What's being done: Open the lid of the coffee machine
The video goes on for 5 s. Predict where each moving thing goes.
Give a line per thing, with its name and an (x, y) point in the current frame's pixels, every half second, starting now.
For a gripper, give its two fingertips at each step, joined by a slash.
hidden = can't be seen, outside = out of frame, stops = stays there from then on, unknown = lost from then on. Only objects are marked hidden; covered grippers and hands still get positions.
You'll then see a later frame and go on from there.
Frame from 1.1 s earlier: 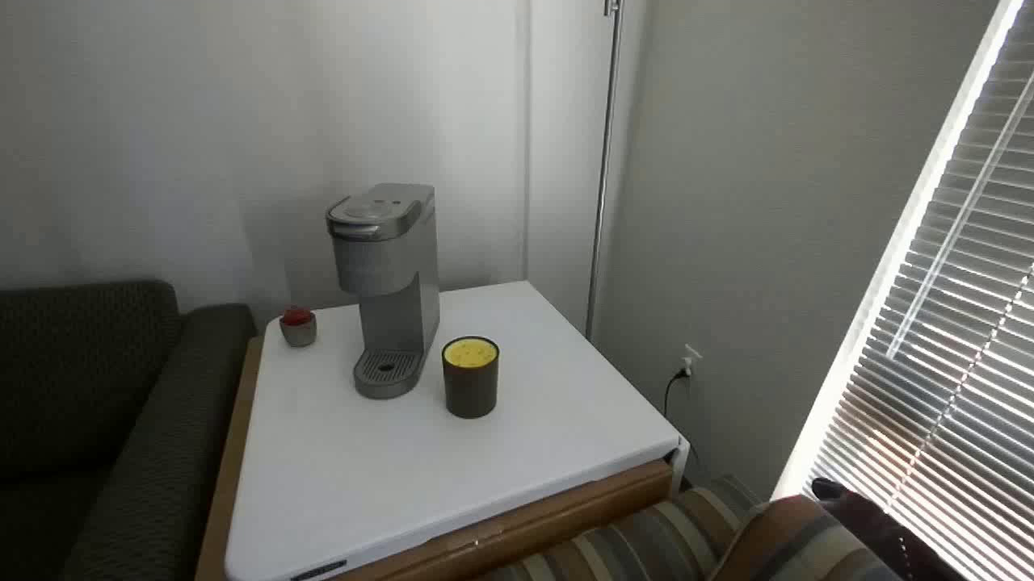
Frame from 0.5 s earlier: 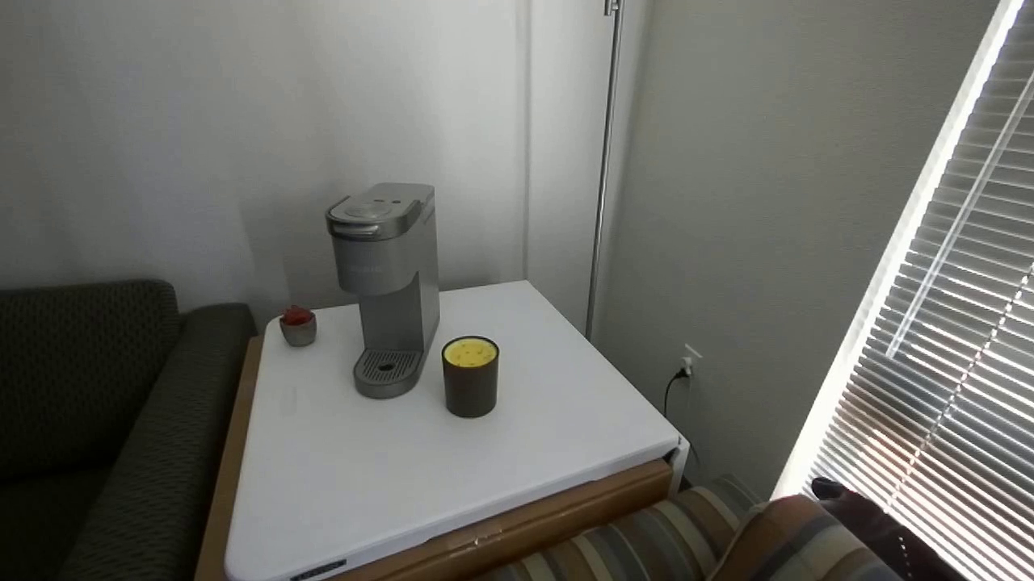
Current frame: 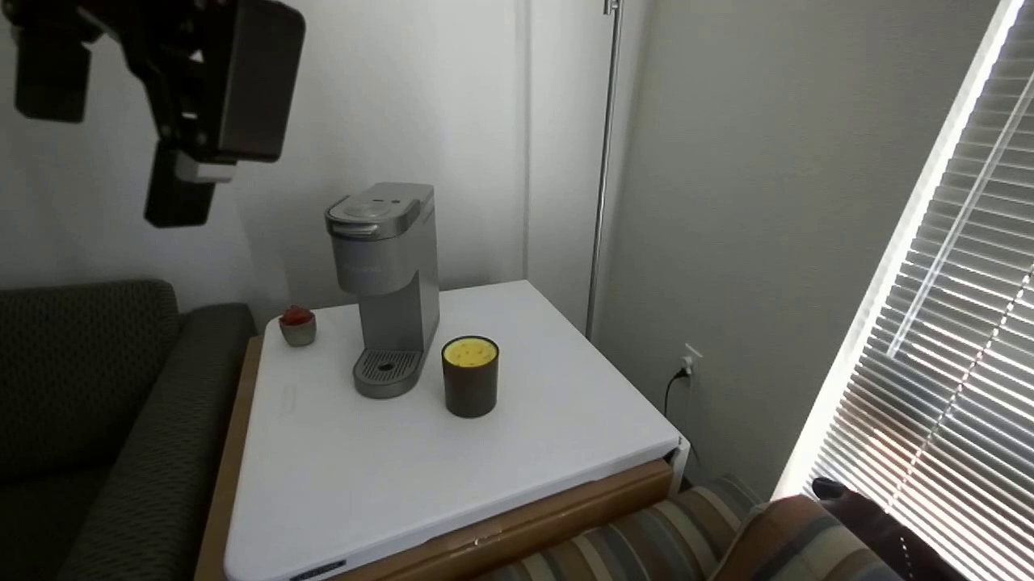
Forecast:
gripper: (186, 223)/(60, 128) (195, 219)/(80, 140) (283, 246)/(208, 202) (277, 238)/(235, 198) (287, 240)/(266, 203) (308, 262)/(305, 222) (330, 313)/(335, 270) (332, 305)/(334, 283) (345, 296)/(345, 296) (361, 291)/(361, 291) (369, 274)/(369, 273)

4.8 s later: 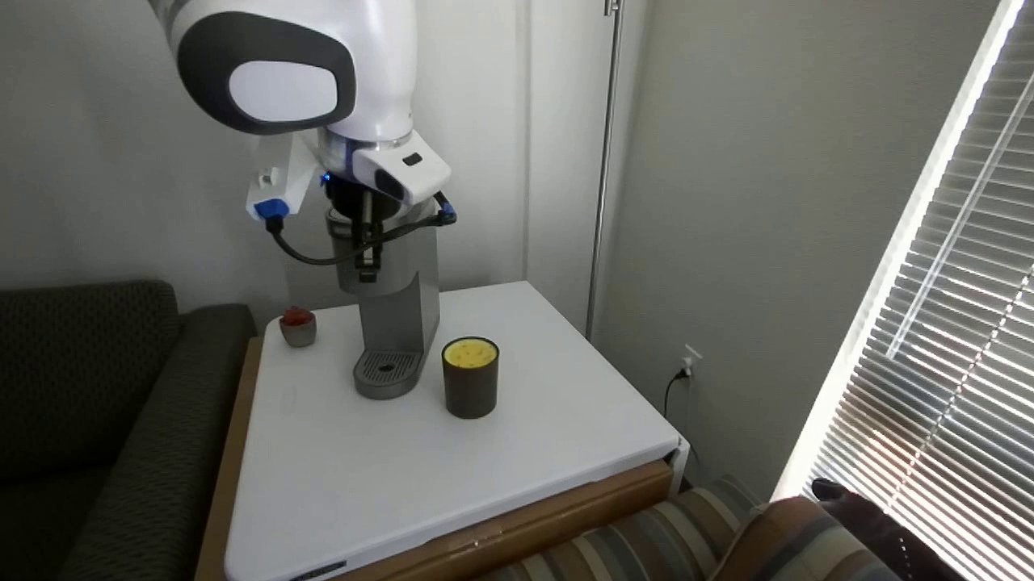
gray coffee machine lid: (373, 215) (373, 213) (373, 211) (373, 208) (372, 204) (375, 196) (377, 187) (374, 174) stops
gripper: (370, 282)/(369, 282) (365, 265)/(365, 264) (365, 243)/(365, 242) (363, 222)/(363, 222) (359, 213)/(359, 213) (365, 201)/(365, 200) (371, 172)/(371, 171) (370, 149)/(370, 149) (378, 132)/(378, 131) (399, 121)/(399, 120) (388, 118)/(388, 118)

